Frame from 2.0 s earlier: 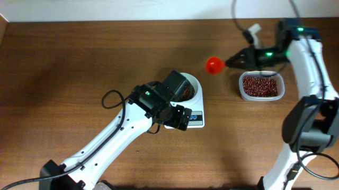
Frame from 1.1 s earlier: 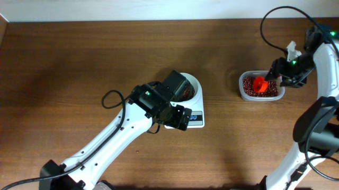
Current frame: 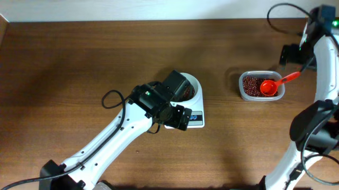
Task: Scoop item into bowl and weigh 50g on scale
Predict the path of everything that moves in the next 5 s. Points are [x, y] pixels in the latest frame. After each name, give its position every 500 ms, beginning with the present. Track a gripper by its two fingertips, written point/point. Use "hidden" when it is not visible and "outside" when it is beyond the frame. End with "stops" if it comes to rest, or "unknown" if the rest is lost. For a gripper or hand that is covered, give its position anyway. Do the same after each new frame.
robot's right gripper: [284, 64]/[313, 69] [263, 50]/[290, 55] [263, 50]/[290, 55] [263, 50]/[290, 55] [263, 50]/[290, 55] [263, 50]/[290, 55] [263, 50]/[290, 55] [250, 45]/[278, 47] [272, 34]/[311, 34] [252, 60]/[283, 60] [240, 116]/[265, 119]

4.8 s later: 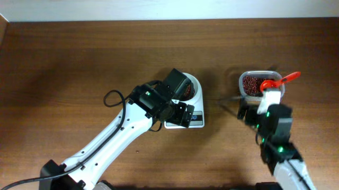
robot's left gripper: [162, 109]/[188, 116] [162, 109]/[188, 116] [162, 109]/[188, 116] [162, 109]/[188, 116] [162, 109]/[188, 116] [162, 109]/[188, 116] [143, 112]/[169, 119] [127, 121]/[150, 133] [127, 119]/[149, 124] [93, 116]/[122, 115] [93, 116]/[122, 116]
robot's right gripper: [242, 99]/[269, 100] [246, 116]/[272, 118] [248, 114]/[277, 114] stops

